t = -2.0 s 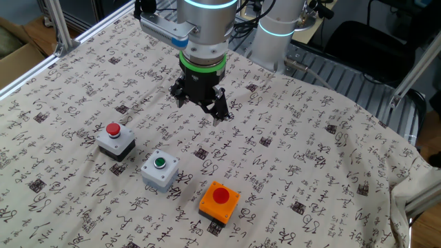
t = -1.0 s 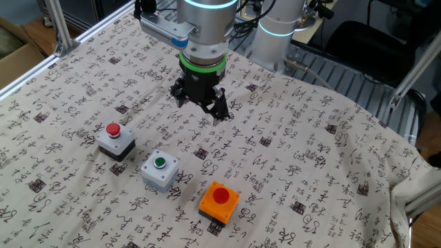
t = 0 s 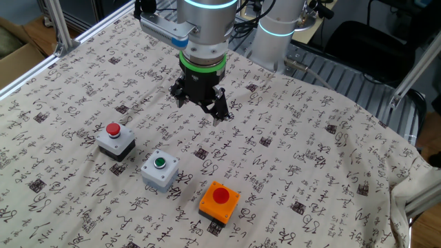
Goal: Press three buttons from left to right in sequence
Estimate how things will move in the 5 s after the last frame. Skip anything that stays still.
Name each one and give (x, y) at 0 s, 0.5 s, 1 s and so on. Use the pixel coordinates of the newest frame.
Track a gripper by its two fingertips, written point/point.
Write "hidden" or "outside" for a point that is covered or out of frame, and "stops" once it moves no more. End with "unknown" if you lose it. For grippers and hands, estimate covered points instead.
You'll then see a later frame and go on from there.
gripper: (216, 124)/(182, 107) (215, 125)/(183, 107) (205, 124)/(192, 114) (199, 119)/(199, 119) (198, 120)/(198, 120) (190, 126)/(190, 126) (178, 129)/(178, 129) (169, 129)/(169, 129) stops

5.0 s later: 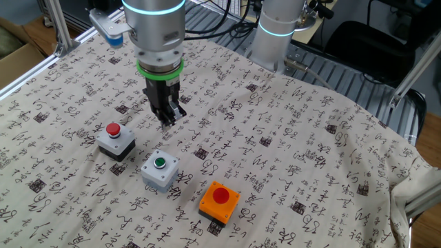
gripper: (166, 130)/(166, 130) (166, 129)/(166, 129) (166, 130)/(166, 130) (167, 129)/(167, 129) (166, 130)/(166, 130) (166, 129)/(166, 129) (165, 130)/(165, 130) (160, 127)/(160, 127) (147, 125)/(147, 125) (140, 123)/(140, 123) (133, 121)/(133, 121)

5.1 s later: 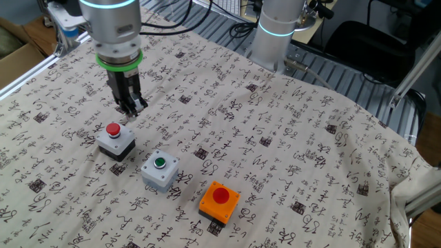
gripper: (131, 120)/(131, 120) (123, 119)/(123, 119) (120, 119)/(120, 119) (120, 120)/(120, 120) (119, 120)/(119, 120) (120, 119)/(120, 119) (119, 119)/(119, 119) (119, 119)/(119, 119) (116, 121)/(116, 121) (113, 123)/(113, 123) (112, 124)/(112, 124)

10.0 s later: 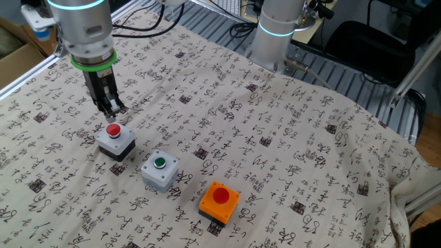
gripper: (112, 121)/(112, 121) (114, 118)/(114, 118) (117, 120)/(117, 120) (125, 126)/(125, 126) (132, 131)/(132, 131) (136, 135)/(136, 135) stops

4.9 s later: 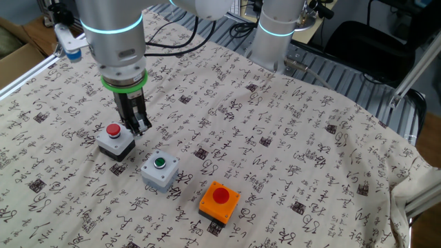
gripper: (138, 138)/(138, 138) (138, 138)/(138, 138) (138, 138)/(138, 138) (138, 138)/(138, 138) (137, 138)/(137, 138) (140, 140)/(140, 140) (144, 144)/(144, 144) (149, 148)/(149, 148) (153, 152)/(153, 152) (157, 156)/(157, 156) (159, 160)/(159, 160)

